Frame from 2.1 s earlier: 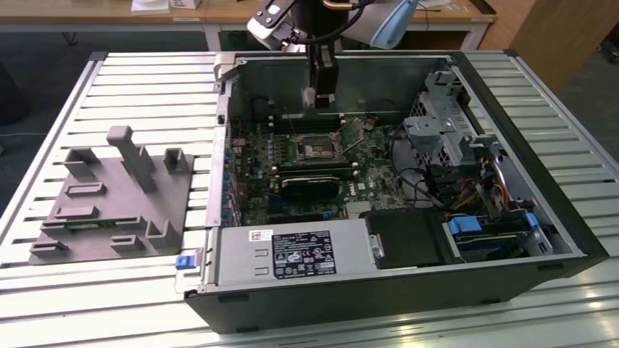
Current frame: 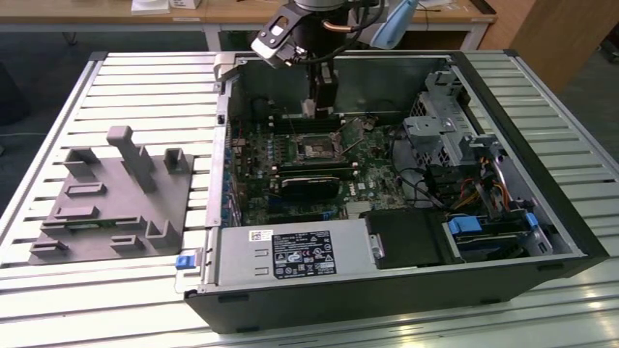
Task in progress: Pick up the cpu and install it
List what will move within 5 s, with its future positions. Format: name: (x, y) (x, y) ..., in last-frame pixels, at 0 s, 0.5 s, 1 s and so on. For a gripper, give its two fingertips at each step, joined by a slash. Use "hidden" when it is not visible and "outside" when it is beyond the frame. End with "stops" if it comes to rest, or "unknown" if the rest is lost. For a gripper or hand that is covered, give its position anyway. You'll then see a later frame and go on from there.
square silver CPU: (317, 107) (320, 111) (320, 115) (320, 118) (319, 120) (318, 123) (318, 126) (318, 128) (318, 131) (318, 134) (318, 136)
gripper: (320, 125)/(316, 107) (323, 128)/(318, 110) (323, 131)/(319, 114) (323, 135)/(318, 117) (323, 137)/(318, 120) (322, 140)/(318, 122) (322, 142)/(318, 124) (322, 145)/(318, 128) (322, 148)/(317, 130) stops

